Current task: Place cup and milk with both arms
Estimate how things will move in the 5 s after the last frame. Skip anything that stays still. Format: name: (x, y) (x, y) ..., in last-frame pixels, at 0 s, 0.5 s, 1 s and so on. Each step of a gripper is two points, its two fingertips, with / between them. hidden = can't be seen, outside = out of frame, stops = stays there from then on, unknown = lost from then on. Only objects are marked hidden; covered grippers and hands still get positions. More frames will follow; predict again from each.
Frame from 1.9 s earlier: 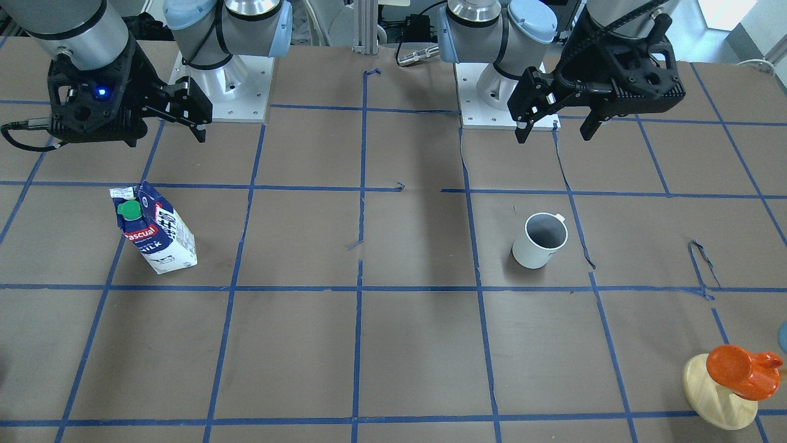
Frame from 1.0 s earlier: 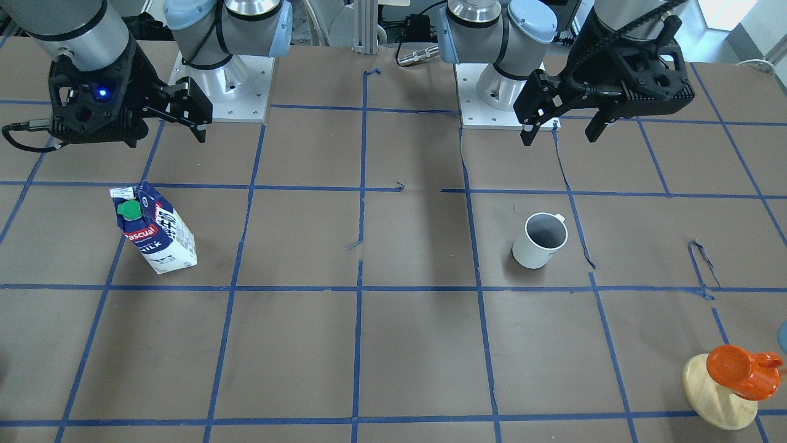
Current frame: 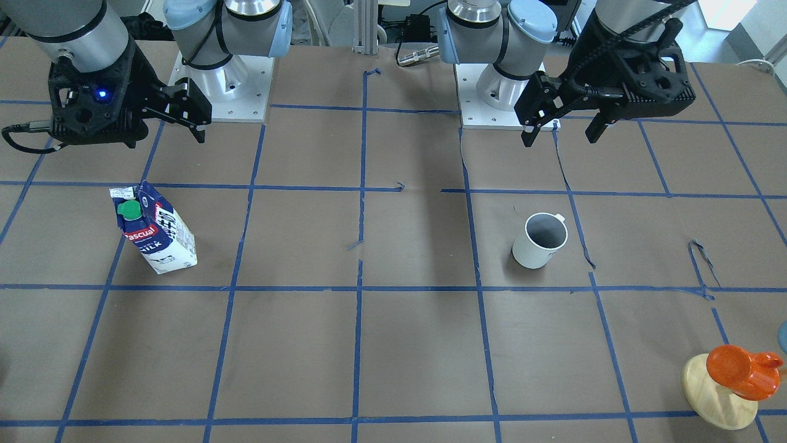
white mug: (540, 240) (540, 240) (540, 240) (540, 240) (540, 240) (534, 242) (528, 244) (514, 244) (453, 225) (392, 207) (366, 199)
robot's left gripper: (587, 139)/(528, 142) (586, 139)/(527, 143) (586, 140)/(528, 145) (582, 181)/(528, 183) (561, 226)/(517, 229) (543, 234)/(504, 237) (526, 243)/(520, 243) (498, 239)/(497, 240) (406, 213)/(404, 213) (354, 194)/(353, 194) (348, 194)/(338, 197)
robot's right gripper: (197, 137)/(134, 142) (197, 138)/(134, 142) (197, 138)/(133, 143) (173, 149)/(110, 155) (153, 172)/(92, 181) (157, 204)/(97, 216) (163, 206)/(107, 219) (163, 194)/(109, 206) (163, 194)/(110, 207) (163, 197)/(115, 208) (156, 200)/(117, 209)

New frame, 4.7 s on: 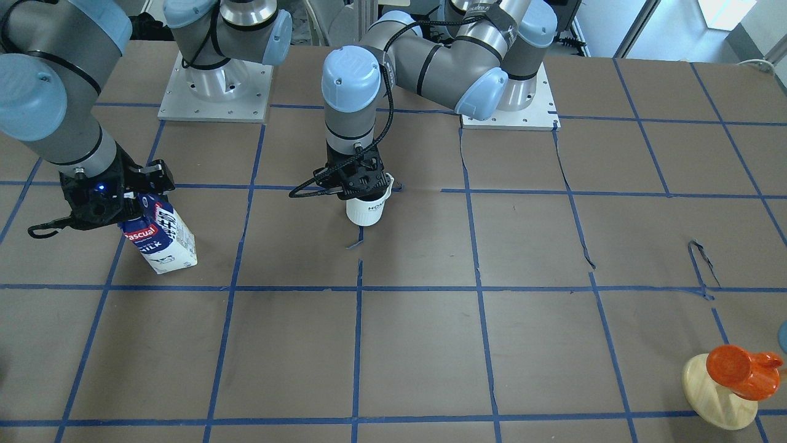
blue and white milk carton: (155, 229) (165, 230) (175, 231) (206, 225) (264, 209) (301, 200) (309, 200) (316, 200) stops
robot's left gripper: (349, 194)/(346, 195) (354, 194)/(328, 201) (432, 159)/(375, 168) (553, 132)/(489, 129) (577, 122)/(512, 118) (579, 122)/(515, 119) (572, 118)/(508, 116) (572, 114)/(508, 112) (578, 150)/(515, 151) (565, 150)/(503, 150) (552, 130)/(491, 129)
robot's right gripper: (161, 198)/(116, 208) (150, 202)/(122, 209) (143, 203)/(121, 208) (206, 199)/(185, 201) (276, 183)/(257, 182) (304, 170)/(285, 169) (312, 170)/(293, 170) (321, 173)/(302, 173) (321, 174)/(302, 174) (323, 173)/(296, 174) (307, 177)/(261, 179)

